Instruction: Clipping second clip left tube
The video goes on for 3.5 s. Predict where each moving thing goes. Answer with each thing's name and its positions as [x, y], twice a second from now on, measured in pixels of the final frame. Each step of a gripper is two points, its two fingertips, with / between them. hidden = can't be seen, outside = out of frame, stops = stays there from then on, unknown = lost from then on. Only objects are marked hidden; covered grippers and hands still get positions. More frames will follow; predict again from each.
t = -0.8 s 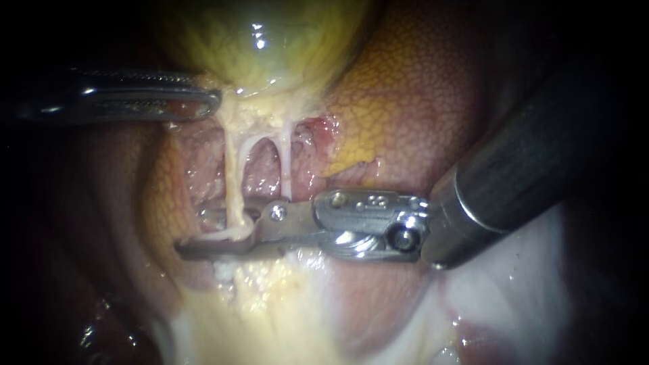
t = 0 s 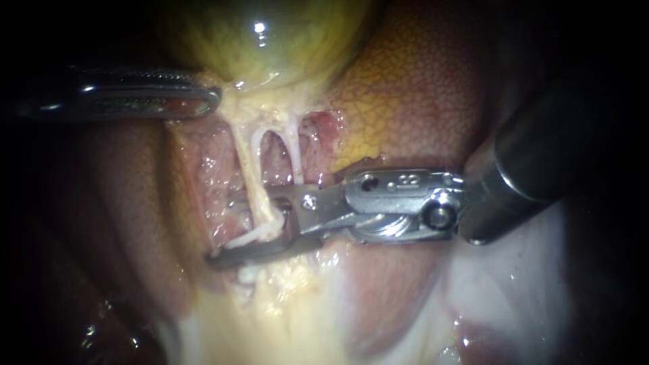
white surgical clip: [255, 224] [266, 228] [273, 237] [273, 255] [271, 264] [267, 262] [263, 261] [255, 253]
right gripper: [208, 261]/[229, 198] [229, 271]/[230, 207] [243, 286]/[232, 220] [248, 306]/[230, 238] [247, 312]/[225, 248] [241, 304]/[221, 251] [234, 296]/[218, 253] [217, 271]/[212, 247]

